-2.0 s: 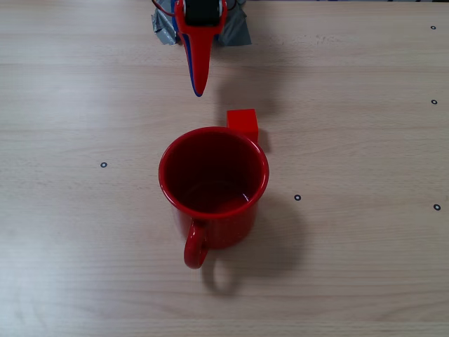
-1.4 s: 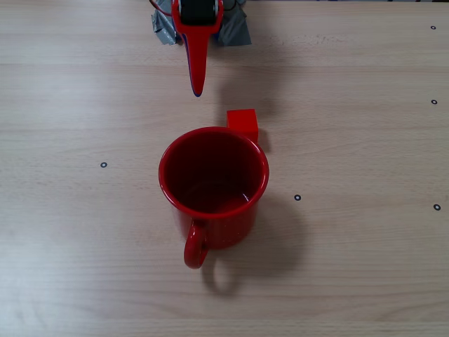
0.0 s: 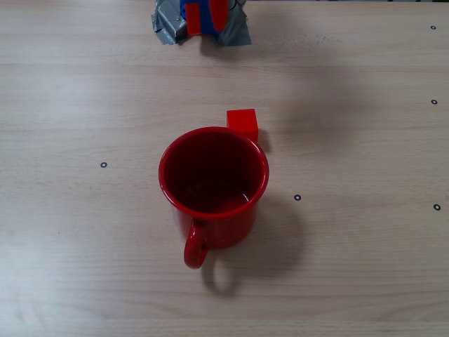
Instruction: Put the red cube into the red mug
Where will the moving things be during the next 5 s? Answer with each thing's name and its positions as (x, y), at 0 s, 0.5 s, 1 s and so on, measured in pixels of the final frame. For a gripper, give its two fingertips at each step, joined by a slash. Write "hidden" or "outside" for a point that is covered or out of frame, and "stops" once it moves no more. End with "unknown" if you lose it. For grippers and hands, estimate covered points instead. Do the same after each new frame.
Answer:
red cube: (243, 126) (243, 126) (243, 126) (243, 126) (243, 126) (243, 126) (242, 125) (241, 124) (238, 121) (229, 87) (216, 50)
red and blue gripper: (220, 29)/(218, 29) (245, 19)/(242, 19) (247, 77)/(242, 71) (260, 122)/(243, 89) (263, 135)/(242, 98) (265, 146)/(240, 107) (259, 142)/(239, 110) (252, 138)/(237, 112) (248, 134)/(235, 110) (237, 101)/(224, 77) (220, 65)/(210, 39)

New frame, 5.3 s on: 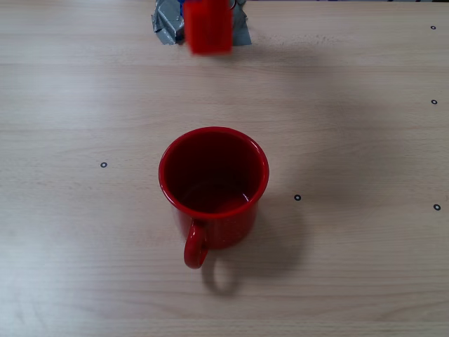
red cube: (208, 26) (200, 103) (211, 154) (213, 156) (204, 199) (201, 208) stops
red and blue gripper: (208, 41)/(201, 14) (207, 121)/(195, 89) (219, 169)/(205, 137) (221, 170)/(208, 139) (223, 193)/(208, 145) (223, 193)/(207, 143) (203, 108)/(194, 66) (186, 12)/(183, 0) outside outside (197, 93)/(196, 93)

